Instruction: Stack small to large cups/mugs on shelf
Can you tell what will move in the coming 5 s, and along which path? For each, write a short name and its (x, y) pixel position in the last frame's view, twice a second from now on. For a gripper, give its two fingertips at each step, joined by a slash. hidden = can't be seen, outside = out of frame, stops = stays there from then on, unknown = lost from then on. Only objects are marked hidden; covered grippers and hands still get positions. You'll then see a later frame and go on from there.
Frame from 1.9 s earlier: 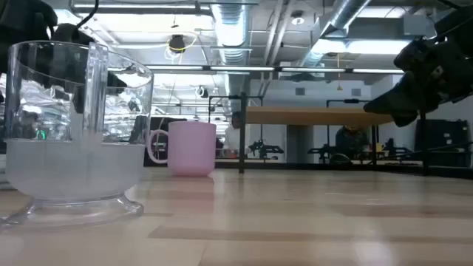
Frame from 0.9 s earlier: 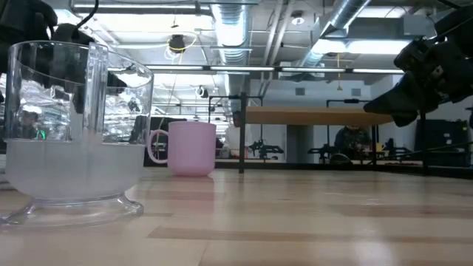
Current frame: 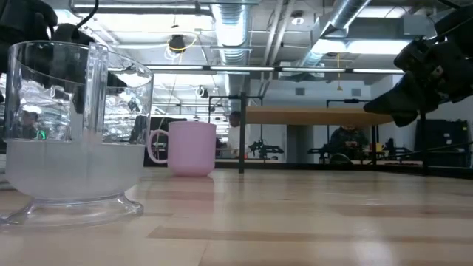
robot's left gripper: (128, 89)/(128, 89) (128, 89)/(128, 89) (128, 88)/(128, 88) (129, 89)/(129, 89) (130, 93)/(130, 93) (131, 88)/(132, 81) (134, 61)/(134, 51) (127, 22)/(121, 7) (145, 14)/outside outside outside

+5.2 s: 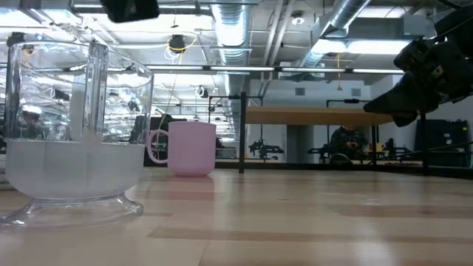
clear mug with cloudy liquid: (78, 133) (78, 133) (78, 132) (78, 130) (89, 117) (124, 115) (244, 13) (252, 13) (250, 32) (262, 56) (259, 72)
robot's left gripper: (117, 21)/outside (106, 76)/(91, 54) (117, 96)/(105, 79) (115, 124)/(101, 110) (115, 122)/(114, 122) (136, 124)/(136, 124) (230, 26)/(230, 26) (241, 27)/(241, 27) (245, 40)/(245, 40) (256, 63)/(256, 63) (253, 77)/(253, 77)

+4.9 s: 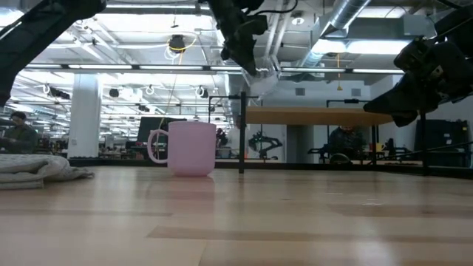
clear mug with cloudy liquid: (259, 72) (259, 72) (255, 73) (260, 93) (268, 117) (273, 134) (270, 135) (265, 136) (267, 143) (269, 149) (270, 150)
robot's left gripper: (253, 77)/(253, 77) (254, 75)/(254, 75) (252, 74)/(252, 74) (254, 99)/(254, 99) (268, 130)/(268, 130) (268, 131)/(268, 131) (265, 131)/(265, 131) (261, 131)/(261, 131) (265, 130)/(265, 130) (263, 130)/(263, 129) (265, 126)/(264, 123)

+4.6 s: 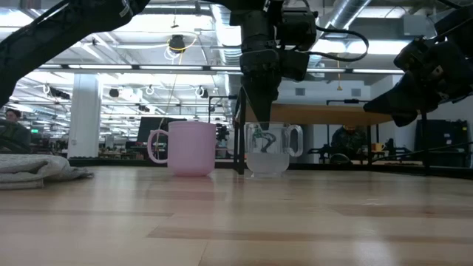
robot's left gripper: (263, 130)/(262, 128) (268, 117)/(268, 114) (286, 28)/(287, 20) outside outside outside (196, 19)/(196, 10) (172, 52)/(171, 44) stops
robot's right gripper: (365, 108)/(364, 110) (365, 108)/(364, 110) (365, 108)/(364, 110) (365, 107)/(364, 109) (365, 107)/(364, 109) (365, 108)/(364, 110) (365, 107)/(364, 109) (362, 100)/(362, 102) (358, 94)/(358, 97) (352, 40)/(351, 43) (324, 11)/(322, 21)

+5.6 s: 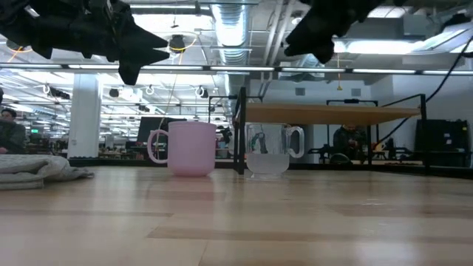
clear mug with cloudy liquid: (270, 151) (270, 151) (270, 151) (274, 150) (281, 145) (283, 120) (288, 73) (294, 56) (315, 47) (331, 62) (311, 76)
robot's left gripper: (169, 55)/(167, 45) (168, 59)/(166, 50) (168, 60)/(166, 52) (167, 62)/(165, 54) (167, 63)/(165, 54) (167, 63)/(165, 55) (167, 63)/(165, 55) (166, 68)/(164, 59) stops
robot's right gripper: (287, 43)/(285, 55) (278, 104)/(280, 111) (274, 127)/(276, 131) (276, 136)/(278, 138) (278, 137)/(278, 137) (274, 108)/(274, 108) (282, 65)/(282, 65) (288, 59)/(288, 59) (319, 40)/(319, 40) (336, 61)/(336, 61) (316, 77)/(316, 77)

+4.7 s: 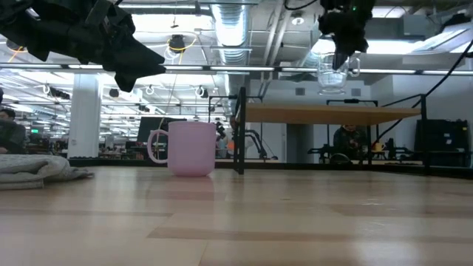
clear mug with cloudy liquid: (334, 73) (295, 78) (280, 86) (273, 88) (273, 88) (273, 90) (265, 91) stops
robot's left gripper: (165, 70)/(164, 62) (166, 70)/(164, 63) (162, 78)/(161, 70) stops
robot's right gripper: (334, 69)/(334, 69) (296, 73)/(296, 73) (279, 81)/(279, 81) (271, 82)/(271, 82) (272, 82)/(272, 82) (273, 83)/(273, 83) (271, 91)/(271, 91) (266, 89)/(266, 90) (265, 89)/(266, 91) (264, 88)/(266, 91) (259, 67)/(263, 72)

